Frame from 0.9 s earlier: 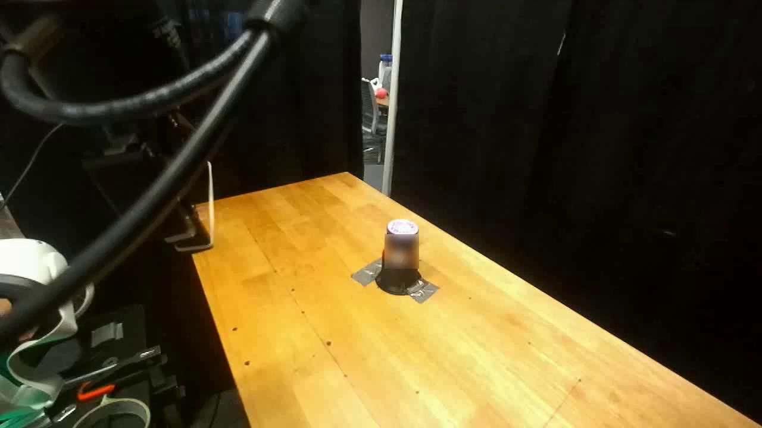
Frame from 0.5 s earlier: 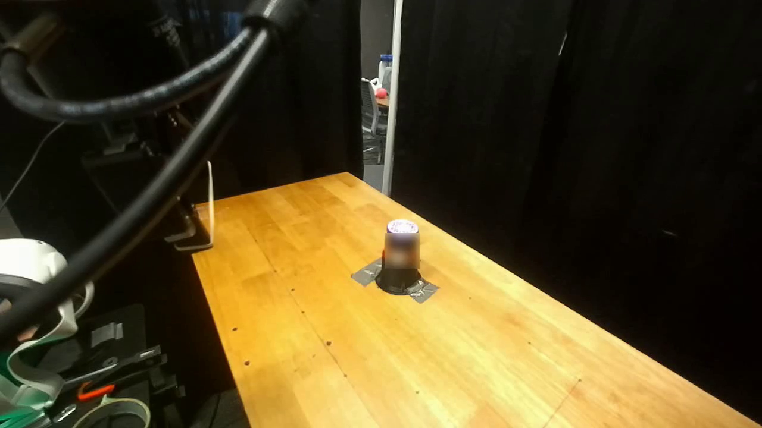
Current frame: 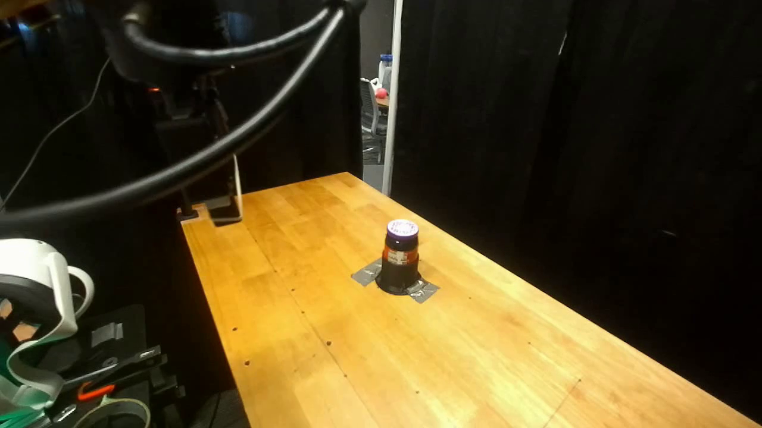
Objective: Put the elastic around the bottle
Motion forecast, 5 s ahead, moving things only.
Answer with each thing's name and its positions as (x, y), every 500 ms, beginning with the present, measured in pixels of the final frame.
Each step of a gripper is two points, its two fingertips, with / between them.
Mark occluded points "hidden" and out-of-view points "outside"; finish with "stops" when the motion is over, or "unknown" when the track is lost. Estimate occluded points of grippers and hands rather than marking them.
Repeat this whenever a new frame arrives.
white elastic band: (237, 188) (278, 167) (331, 181) (385, 197) (438, 214) (433, 233) (428, 234) (424, 230) (413, 230) (403, 235) (396, 243)
gripper: (230, 225)/(227, 173) (292, 189)/(282, 164) (385, 189)/(365, 174) (436, 208)/(411, 195) (454, 228)/(429, 212) (446, 250)/(422, 231) (435, 250)/(412, 230) (435, 245)/(412, 225) (425, 245)/(401, 225) (410, 249)/(387, 229) (401, 258)/(378, 236)

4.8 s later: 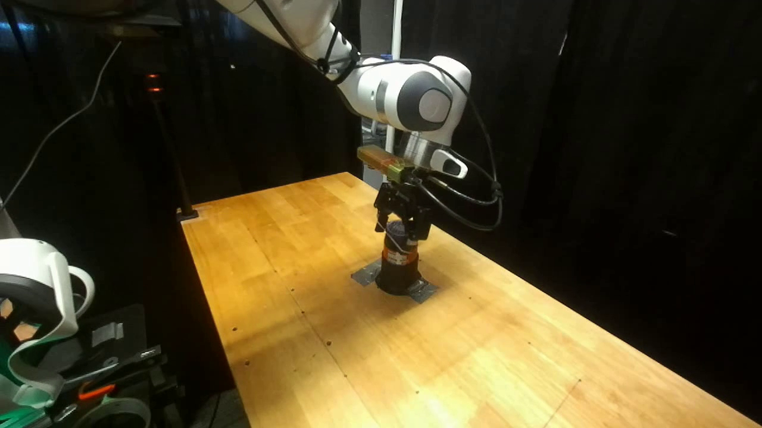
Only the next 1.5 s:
gripper: (403, 254)/(380, 233) (402, 259)/(380, 237) (394, 259)/(379, 242) (385, 246)/(382, 243)

